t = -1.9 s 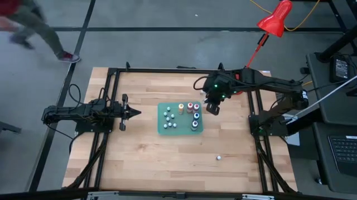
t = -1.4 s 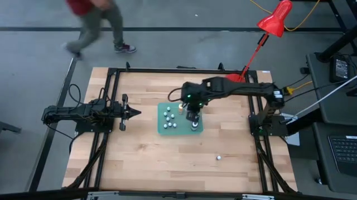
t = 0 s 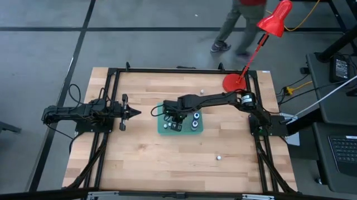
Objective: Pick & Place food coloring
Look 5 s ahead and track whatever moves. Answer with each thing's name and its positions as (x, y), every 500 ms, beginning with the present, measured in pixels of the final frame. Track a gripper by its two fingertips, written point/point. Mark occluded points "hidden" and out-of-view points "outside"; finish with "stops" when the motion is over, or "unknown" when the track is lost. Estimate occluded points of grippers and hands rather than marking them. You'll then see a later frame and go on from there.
robot's right gripper: (176, 120)/(177, 117) (177, 119)/(178, 117) (177, 121)/(178, 118) (176, 118)/(177, 113) (191, 90)/(193, 84) (205, 78)/(209, 69) (204, 85)/(207, 77) (201, 90)/(204, 83) (201, 94)/(205, 86) stops

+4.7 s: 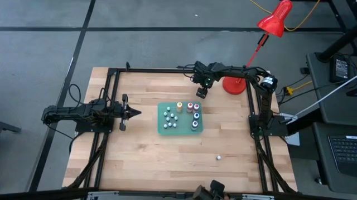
robot's right gripper: (201, 93)/(205, 87) (202, 92)/(205, 88) (203, 91)/(204, 89) (203, 91)/(204, 89) (204, 88)/(204, 86) (195, 86)/(196, 84) (187, 106)/(187, 103) (184, 122)/(184, 120) (181, 127)/(181, 124) stops

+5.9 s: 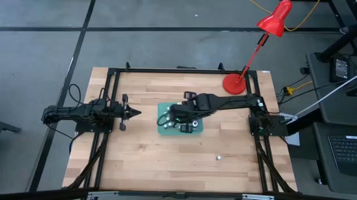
robot's right gripper: (183, 115)/(183, 110) (195, 129)/(196, 124) (198, 154)/(200, 149) (203, 149)/(205, 143) (214, 150)/(215, 145) (219, 157)/(222, 150) (217, 159)/(223, 152) (217, 161)/(223, 155) (218, 160)/(222, 155) (219, 159)/(221, 157) (214, 157)/(215, 155)

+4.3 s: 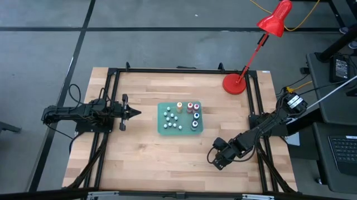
robot's right gripper: (219, 159)/(221, 157) (217, 161)/(218, 159) (204, 139)/(205, 137) (184, 122)/(185, 119) (183, 121)/(183, 119) (181, 122)/(182, 119) (185, 122)/(186, 120) (181, 123)/(182, 120) stops

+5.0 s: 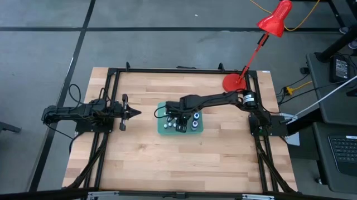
robot's right gripper: (181, 123)/(182, 119) (179, 114)/(180, 109) (186, 104)/(186, 102) (215, 103)/(215, 103) (233, 105)/(233, 105) (228, 114)/(228, 114) (224, 113)/(224, 113) stops

